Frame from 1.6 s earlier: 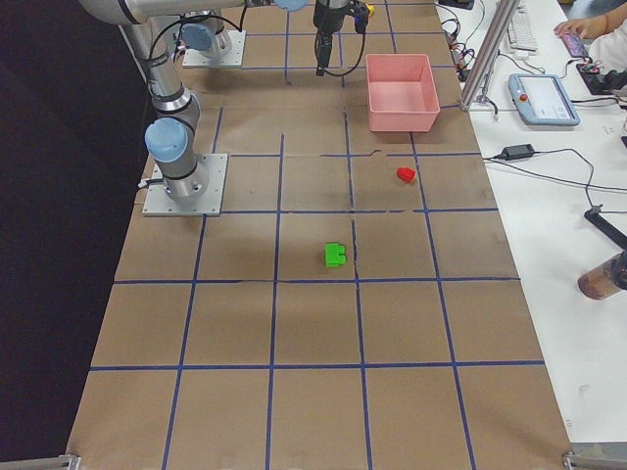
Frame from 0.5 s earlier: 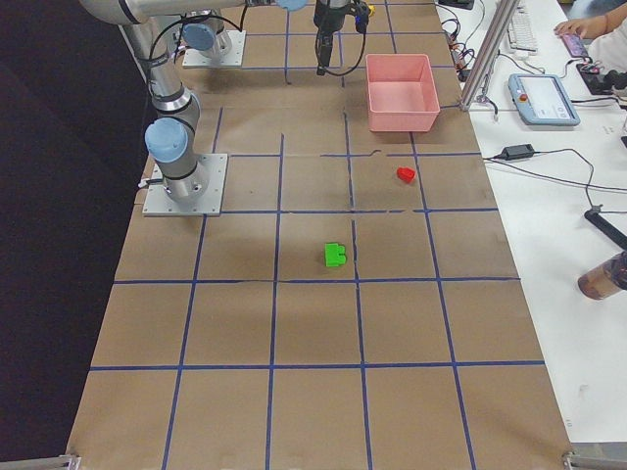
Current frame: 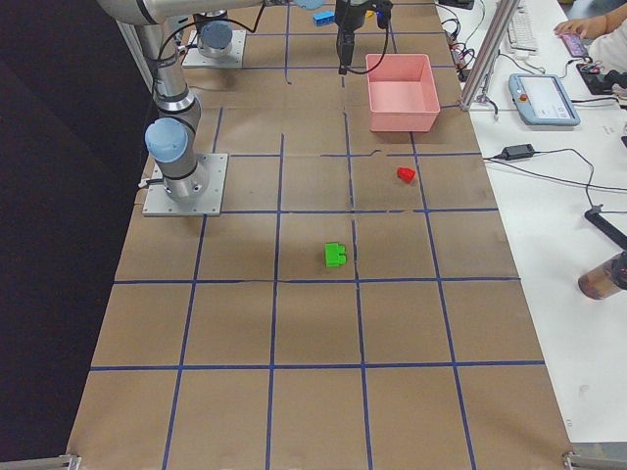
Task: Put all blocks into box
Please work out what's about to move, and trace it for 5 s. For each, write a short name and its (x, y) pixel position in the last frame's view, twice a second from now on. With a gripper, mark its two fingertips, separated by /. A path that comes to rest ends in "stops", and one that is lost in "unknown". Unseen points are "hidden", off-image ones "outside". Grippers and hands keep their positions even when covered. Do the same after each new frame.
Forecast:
green block: (335, 255) (335, 255) (335, 255) (335, 255) (335, 255) (335, 255) (335, 255) (335, 255) (335, 257) (342, 244) (364, 204)
blue block: (323, 19) (323, 19) (323, 19) (324, 18) (326, 15) (328, 12) (338, 7) (359, 8) (378, 29) (388, 56) (385, 66)
robot's left gripper: outside outside (323, 2)/(330, 12) (321, 12)/(327, 21) (322, 17)/(326, 24) (325, 17)/(326, 19) (338, 7)/(338, 9) (360, 10)/(360, 12) (386, 38)/(385, 40) (394, 56)/(392, 60) (398, 30)/(393, 42)
robot's right gripper: (343, 55)/(344, 75) (362, 95)/(365, 119) (363, 165)/(370, 192) (351, 210)/(358, 237) (347, 231)/(352, 256) (344, 240)/(347, 265) (340, 240)/(340, 265) (336, 244)/(336, 268) (333, 251)/(333, 270) (342, 247)/(343, 265) (373, 205)/(376, 223)

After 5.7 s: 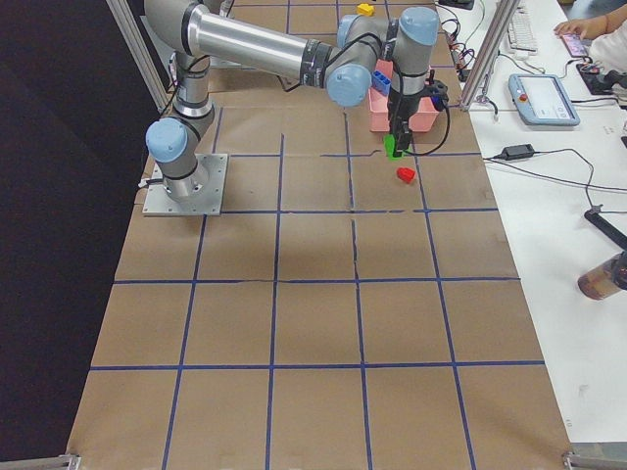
green block: (394, 146) (396, 130) (398, 114) (399, 99) hidden hidden hidden hidden hidden hidden hidden
yellow block: (365, 10) (365, 10) (365, 10) (365, 10) hidden hidden hidden hidden (394, 76) (401, 80) (401, 80)
robot's left gripper: outside/(376, 2) outside (374, 1)/(362, 8) (371, 7)/(361, 13) (369, 7)/(362, 11) (375, 2)/(369, 7) (387, 18)/(385, 26) (391, 54)/(390, 63) (388, 52)/(387, 65) (368, 19)/(368, 32) outside
robot's right gripper: (393, 142)/(397, 158) (388, 99)/(392, 113) (391, 75)/(393, 88) (397, 88)/(399, 101) (400, 81)/(403, 99) (404, 74)/(407, 92) (415, 109)/(418, 128) (414, 146)/(408, 165) (409, 159)/(399, 175) (405, 167)/(396, 179) (404, 171)/(400, 177)

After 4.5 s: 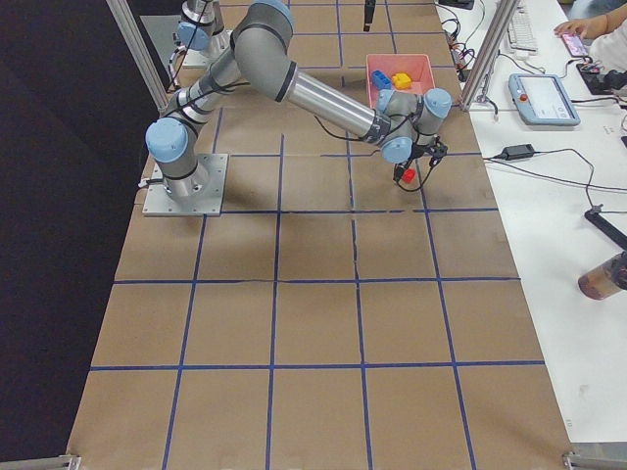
red block: (408, 175) (412, 172) (410, 152) (405, 119) (400, 87) (401, 76) (403, 69) (394, 73) (385, 77) (389, 83) (388, 88)
robot's left gripper: (368, 19)/(368, 32) outside outside outside stops
robot's right gripper: (405, 167)/(396, 179) (404, 171)/(400, 177) (420, 150)/(416, 157) (410, 92)/(408, 98) (393, 81)/(392, 88) (394, 82)/(393, 92) (397, 68)/(396, 85) (393, 71)/(393, 88) (382, 77)/(387, 94) (386, 84)/(394, 101) (389, 86)/(397, 102)

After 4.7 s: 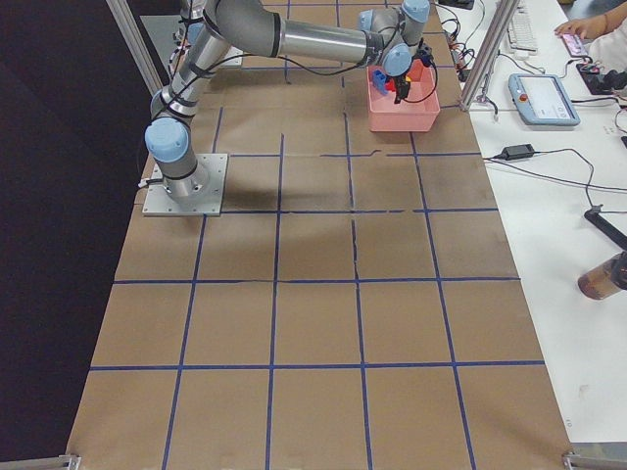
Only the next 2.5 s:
red block: (391, 85) (386, 90) (381, 95) (376, 100) stops
robot's right gripper: (387, 85)/(396, 102) (389, 86)/(396, 103) (392, 82)/(395, 99) (374, 70)/(375, 89) (333, 66)/(333, 85) (323, 62)/(322, 81)

